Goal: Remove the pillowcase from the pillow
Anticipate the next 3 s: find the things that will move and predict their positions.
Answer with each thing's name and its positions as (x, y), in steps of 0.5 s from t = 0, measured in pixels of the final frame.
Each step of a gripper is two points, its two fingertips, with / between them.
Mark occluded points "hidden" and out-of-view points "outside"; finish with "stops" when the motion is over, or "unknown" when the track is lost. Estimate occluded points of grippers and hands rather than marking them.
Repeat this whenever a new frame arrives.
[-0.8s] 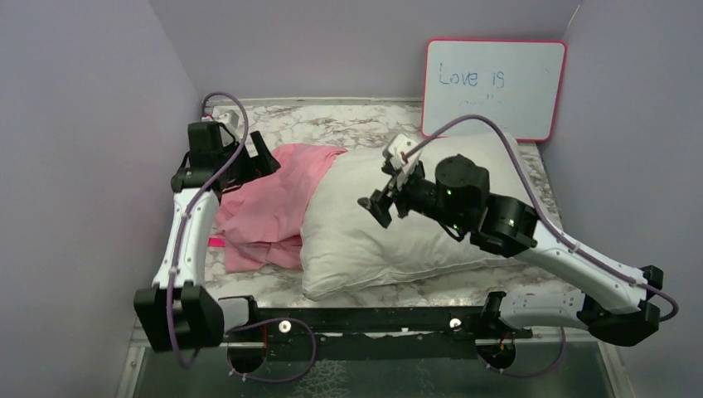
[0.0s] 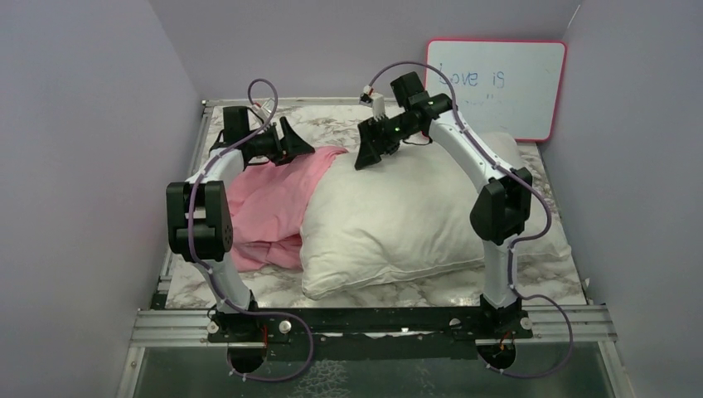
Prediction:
pink pillowcase: (272, 204) (266, 202) (260, 200) (254, 198) (253, 200) stops
white pillow: (415, 215) (421, 211) (426, 206) (430, 202) (426, 199) stops
robot's left gripper: (304, 156)/(314, 149) (290, 154)/(290, 154) (210, 125)/(210, 125) (240, 143)/(261, 136) (222, 118)/(253, 110) (333, 163)/(355, 164) (337, 181)/(361, 182)
robot's right gripper: (355, 168)/(366, 160) (371, 167)/(371, 167) (400, 142)/(400, 142) (392, 140)/(392, 140) (391, 118)/(405, 113) (477, 150)/(510, 159) (457, 153)/(485, 164)

